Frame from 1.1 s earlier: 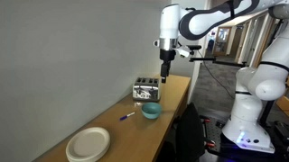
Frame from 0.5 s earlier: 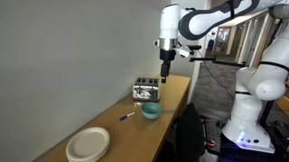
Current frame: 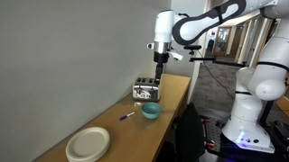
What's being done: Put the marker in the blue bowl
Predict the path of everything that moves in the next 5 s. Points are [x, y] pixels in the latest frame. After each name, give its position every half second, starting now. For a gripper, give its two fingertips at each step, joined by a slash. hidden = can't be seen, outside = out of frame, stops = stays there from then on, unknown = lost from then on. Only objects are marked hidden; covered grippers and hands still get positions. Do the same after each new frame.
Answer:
white marker with blue cap: [127, 116] [127, 116] [127, 116] [127, 116] [127, 116] [127, 116] [127, 116] [127, 116] [127, 116] [126, 114] [124, 110]
gripper: [158, 78]/[157, 84] [143, 88]/[147, 95] [126, 101]/[130, 108] [120, 103]/[125, 110] [120, 103]/[125, 110] [122, 104]/[127, 111] [125, 109]/[130, 114] [121, 114]/[126, 119] [121, 117]/[123, 119] [121, 117]/[122, 118] [117, 112]/[118, 113]

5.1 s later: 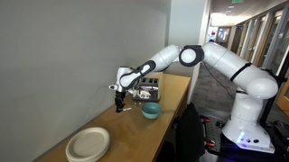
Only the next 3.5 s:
white marker with blue cap: [123, 110] [131, 107] [139, 104] [147, 104] [152, 108] [152, 112] stops
gripper: [117, 112]/[118, 113] [125, 109]/[126, 110] [135, 108]/[136, 109] [142, 105]/[143, 106] [146, 106]/[147, 108] [145, 104]/[147, 108] [140, 100]/[144, 105] [139, 98]/[144, 104]

